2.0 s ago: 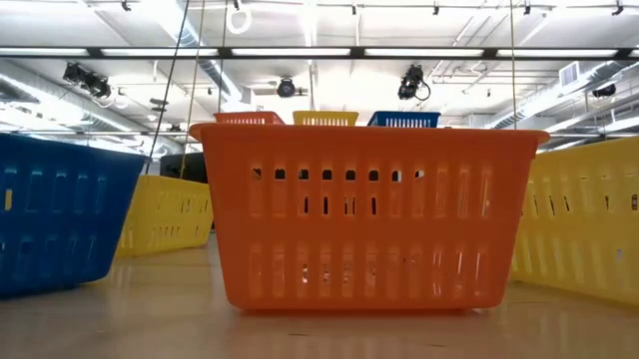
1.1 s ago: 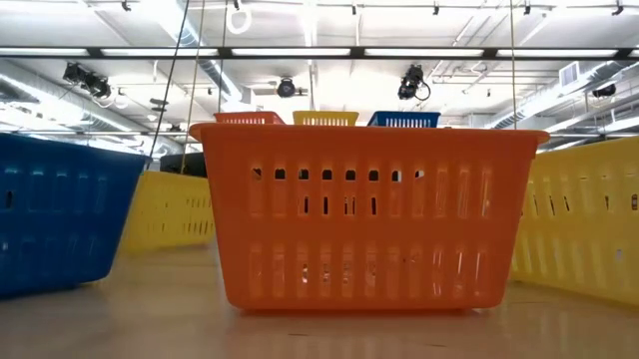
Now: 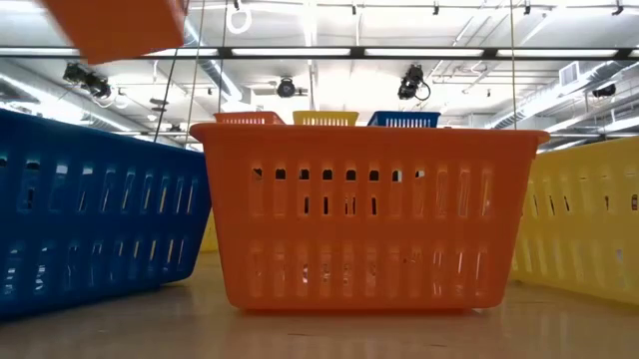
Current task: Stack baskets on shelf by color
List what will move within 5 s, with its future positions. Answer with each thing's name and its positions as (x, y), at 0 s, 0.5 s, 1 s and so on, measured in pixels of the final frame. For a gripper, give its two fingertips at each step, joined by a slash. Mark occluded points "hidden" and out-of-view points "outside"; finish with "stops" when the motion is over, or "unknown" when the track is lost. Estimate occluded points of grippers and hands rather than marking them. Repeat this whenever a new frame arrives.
orange plastic basket: (114, 8) (215, 2) (243, 10) (248, 39) (250, 66) (245, 88) (252, 94) (256, 98) (255, 100) (254, 103) (254, 106)
robot's left gripper: outside outside outside (247, 30)/(247, 30) (243, 59)/(242, 58) (241, 80)/(241, 80) (249, 85)/(248, 85) (253, 90)/(252, 90) (254, 92)/(250, 90) (260, 92)/(256, 91) (258, 91)/(257, 90)
robot's right gripper: outside outside outside outside outside/(452, 0) outside/(452, 0) outside/(450, 2) outside/(452, 9) stops

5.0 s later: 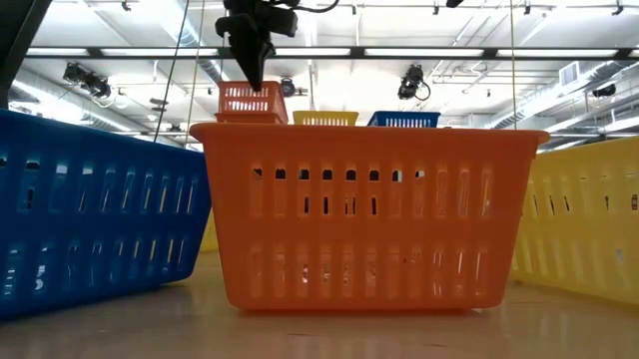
orange plastic basket: (254, 106) (254, 105) (253, 105) (252, 105) (250, 103) (249, 100) (249, 100) (252, 113) (254, 126) stops
robot's left gripper: (258, 91)/(257, 90) (261, 90)/(260, 90) (260, 90)/(259, 88) (256, 90)/(255, 88) (251, 86)/(251, 86) (248, 83)/(248, 83) (252, 79)/(252, 79) (258, 98)/(258, 98) (258, 98)/(259, 96) (248, 103)/(250, 99) (247, 103)/(251, 98)
robot's right gripper: outside/(452, 8) outside/(447, 10) outside/(447, 10) outside/(446, 9) (440, 1)/(444, 13) (436, 11)/(439, 21) (436, 13)/(439, 23) (441, 10)/(443, 19) outside/(451, 4) outside outside

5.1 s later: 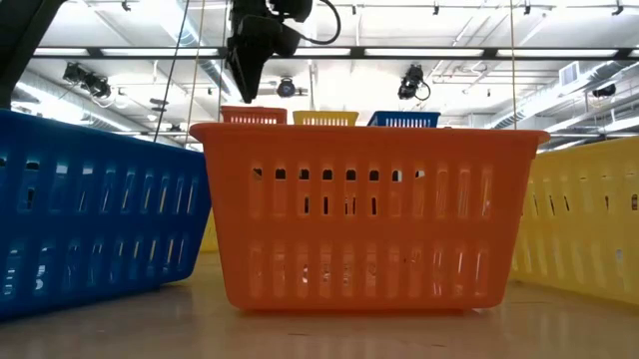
robot's left gripper: (246, 103)/(251, 98) (248, 102)/(251, 97) (242, 106)/(249, 103) (246, 95)/(257, 88) (262, 70)/(274, 65) (260, 72)/(266, 71) (260, 96)/(263, 93) (231, 122)/(230, 119) (229, 118)/(229, 116) (253, 68)/(257, 62) (253, 24)/(260, 10)

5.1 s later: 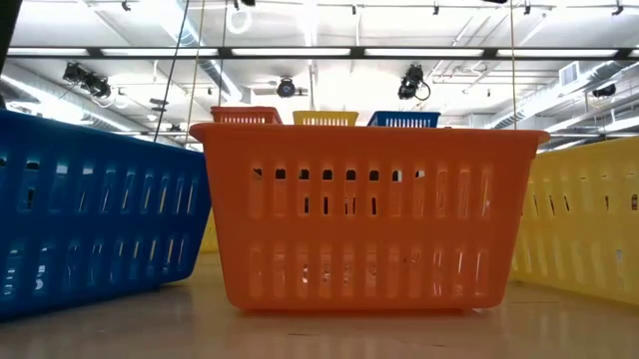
yellow plastic basket: (583, 219) (583, 219) (583, 219) (583, 219) (583, 219) (583, 209) (527, 142) (389, 18) (343, 12) (344, 31) (345, 44)
robot's left gripper: (251, 10)/outside outside outside outside outside outside outside outside outside outside outside
robot's right gripper: outside outside outside outside outside outside outside outside outside (348, 1)/(348, 2) (351, 22)/(351, 23)

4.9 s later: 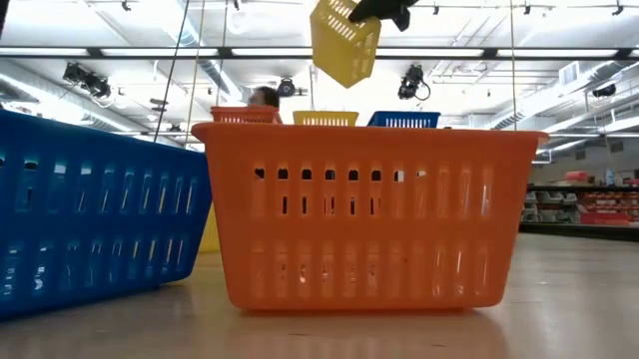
yellow plastic basket: (345, 39) (345, 66) (340, 77) (335, 87) (332, 100) (330, 111) (327, 129) stops
robot's right gripper: (350, 19)/(350, 20) (351, 48)/(351, 49) (346, 65)/(346, 66) (341, 81)/(341, 81) (341, 82)/(342, 86) (340, 81)/(342, 86) (334, 97)/(334, 99) (331, 57)/(332, 61) (342, 6)/(339, 26) outside/(464, 21) outside

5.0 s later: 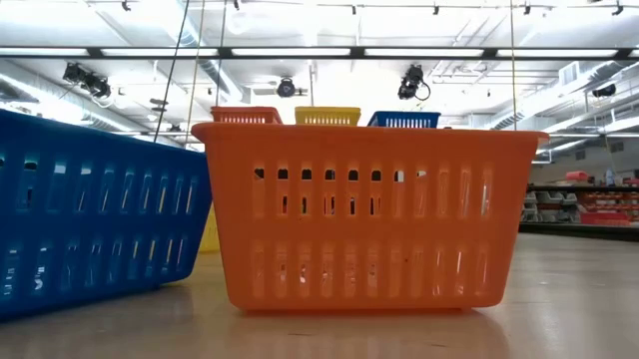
blue plastic basket: hidden hidden hidden hidden hidden hidden hidden hidden hidden (517, 38) (440, 29)

